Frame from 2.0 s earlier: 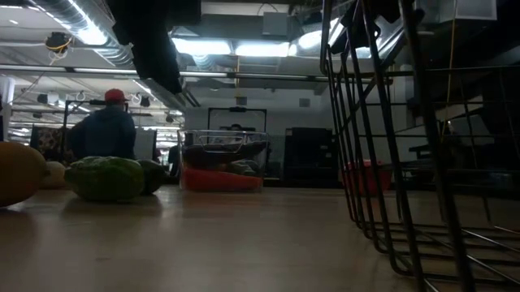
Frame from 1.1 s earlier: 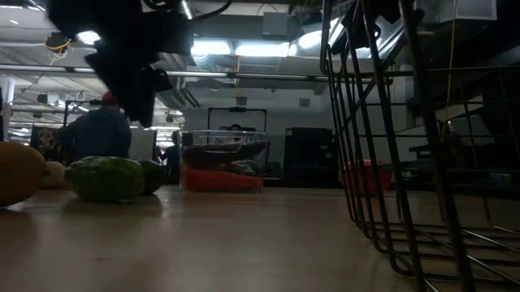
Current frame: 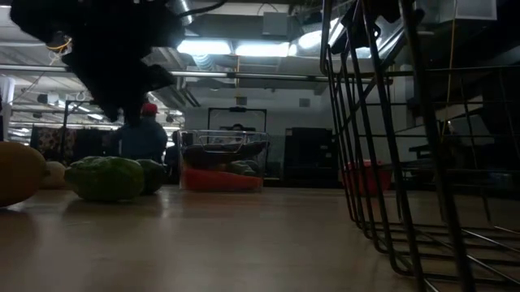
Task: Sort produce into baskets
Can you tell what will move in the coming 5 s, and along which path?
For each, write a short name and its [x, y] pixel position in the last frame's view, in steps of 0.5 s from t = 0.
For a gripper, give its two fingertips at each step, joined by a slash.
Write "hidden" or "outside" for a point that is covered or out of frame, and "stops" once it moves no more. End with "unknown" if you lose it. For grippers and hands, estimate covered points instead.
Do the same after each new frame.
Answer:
light green chayote: [105, 178] [105, 178] [105, 178] [106, 176] [113, 171] [144, 151] [176, 132] [200, 118] [211, 113] [223, 107] [228, 110]
robot's left gripper: [133, 127]/[115, 122] [118, 141]/[91, 134] [119, 143]/[92, 132] [128, 160]/[88, 155] [117, 186]/[70, 186] [120, 190]/[90, 193] [168, 168]/[149, 165] [220, 124]/[212, 116] [250, 90]/[255, 80] [242, 106]/[251, 100] [225, 123]/[236, 120]
robot's right gripper: [345, 12]/[334, 43] [345, 11]/[334, 43] [345, 11]/[334, 43] [345, 11]/[334, 43] [345, 11]/[334, 43] [345, 11]/[334, 43] [345, 11]/[334, 43] [348, 3]/[336, 35] [383, 19]/[370, 40] [383, 61]/[372, 77] [381, 63]/[370, 79]

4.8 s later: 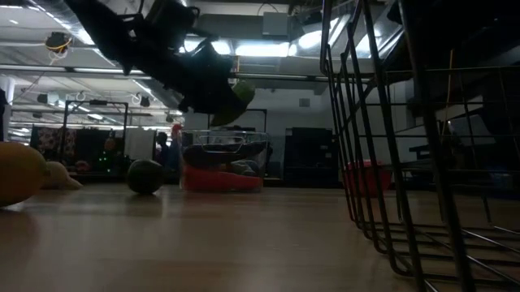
light green chayote: [230, 103] [225, 121] [220, 138] [220, 144] stops
robot's left gripper: [234, 113]/[245, 109] [216, 134]/[227, 132] [212, 135]/[227, 131] [216, 129]/[231, 124] [226, 106]/[240, 98] [207, 60]/[213, 53] [173, 51]/[174, 47] [147, 56]/[147, 55] [141, 66]/[141, 66] [140, 70]/[140, 69] [132, 103]/[132, 103]
robot's right gripper: [381, 62]/[370, 78] [381, 63]/[370, 80] [381, 63]/[370, 80] [382, 64]/[371, 80] [383, 65]/[370, 80] [383, 65]/[370, 80] [383, 65]/[371, 80] [383, 65]/[371, 80] [383, 66]/[371, 80] [380, 68]/[370, 80] [368, 51]/[362, 67]

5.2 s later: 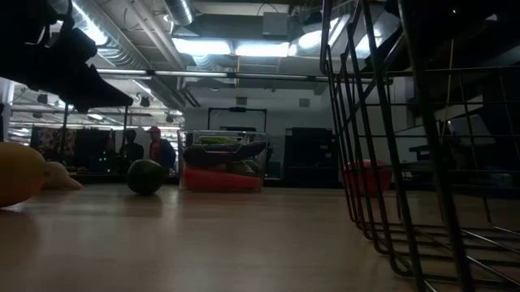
robot's left gripper: [132, 103]/[132, 102] [136, 90]/[136, 90] [137, 82]/[137, 82] [137, 83]/[137, 82] [137, 84]/[137, 83] [137, 84]/[137, 83] [131, 103]/[131, 102] [127, 112]/[127, 111] stops
robot's right gripper: [368, 52]/[362, 68] [366, 66]/[359, 79] [360, 74]/[360, 82] [360, 74]/[360, 82] [360, 74]/[360, 82] [352, 69]/[359, 79] [349, 96]/[359, 108] [349, 127]/[359, 136] [352, 155]/[363, 159] [354, 172]/[365, 172] [355, 173]/[366, 172]

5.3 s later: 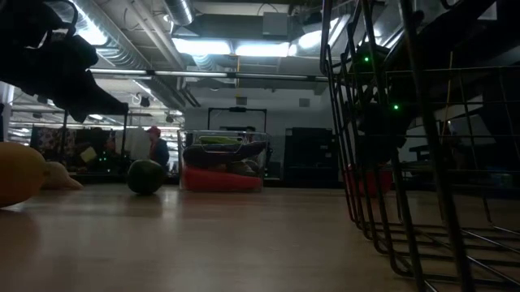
red bell pepper: [367, 178] [351, 147] [335, 67] [369, 10] [424, 20] [457, 85] [462, 119] [467, 147] [469, 174] [468, 179] [467, 180]
black wire basket: [435, 150] [435, 150] [435, 150] [435, 150] [435, 150] [432, 128] [432, 114] [437, 117] [442, 137] [442, 144] [440, 147]
robot's right gripper: [356, 173]/[366, 173] [338, 143]/[344, 157] [321, 14]/[314, 65] outside/[340, 13] outside/[391, 9] [502, 38]/[407, 98] [509, 73]/[412, 120] outside/[431, 123] outside/[438, 99] outside/[428, 56] outside

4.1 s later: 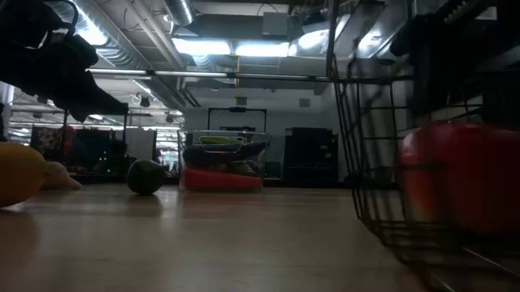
robot's left gripper: [127, 112]/[127, 112] [127, 112]/[127, 112] [127, 112]/[127, 111] [127, 112]/[127, 111] [129, 112]/[131, 101] [144, 84]/[142, 57] [170, 59]/[170, 30] [156, 96]/[172, 74] [143, 141]/[168, 128] [132, 171]/[161, 164] [136, 178]/[163, 172]
robot's right gripper: outside/[436, 79] outside/[427, 43] outside outside/[338, 24] [328, 11]/[323, 49] [327, 11]/[323, 48] [328, 12]/[323, 48] [335, 21]/[328, 55] [339, 25]/[331, 58] [339, 25]/[331, 58] [348, 35]/[339, 65]

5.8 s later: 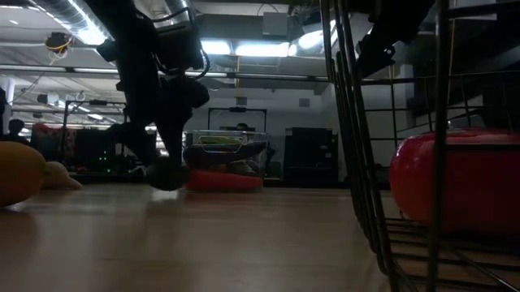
dark green avocado: [167, 174] [182, 154] [264, 44] hidden [387, 17] [412, 53] [505, 195] stops
robot's left gripper: [158, 174]/[177, 165] [174, 158]/[191, 140] [254, 63]/[263, 25] outside [364, 27]/outside [360, 44]/outside [341, 30]/outside [173, 44]/[166, 1] [29, 107]/[1, 84] [6, 157]/outside [7, 177]/outside
robot's right gripper: [363, 49]/[351, 75] [377, 61]/[364, 84] [375, 59]/[362, 83] [372, 57]/[360, 82] [372, 57]/[360, 81] [372, 57]/[360, 82] [373, 57]/[360, 82] [373, 57]/[360, 81] [373, 49]/[360, 73] [393, 14]/[378, 43] [421, 37]/[399, 67]

